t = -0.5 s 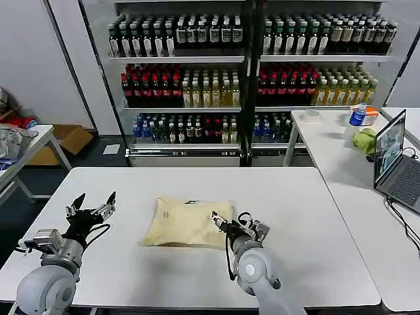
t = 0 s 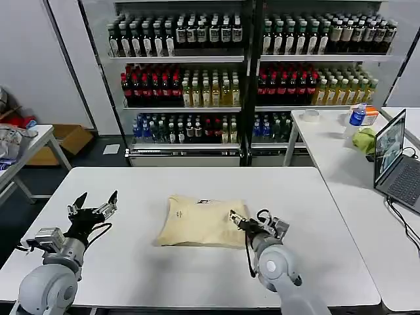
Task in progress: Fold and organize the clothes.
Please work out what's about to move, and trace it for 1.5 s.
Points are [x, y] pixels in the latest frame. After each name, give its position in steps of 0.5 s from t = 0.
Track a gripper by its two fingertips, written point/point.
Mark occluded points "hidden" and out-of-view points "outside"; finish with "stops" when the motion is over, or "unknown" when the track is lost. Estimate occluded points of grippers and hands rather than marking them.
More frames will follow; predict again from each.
robot's right gripper: [227, 211]/[245, 218] [239, 204]/[258, 209] [256, 195]/[279, 194] [267, 194]/[293, 192]

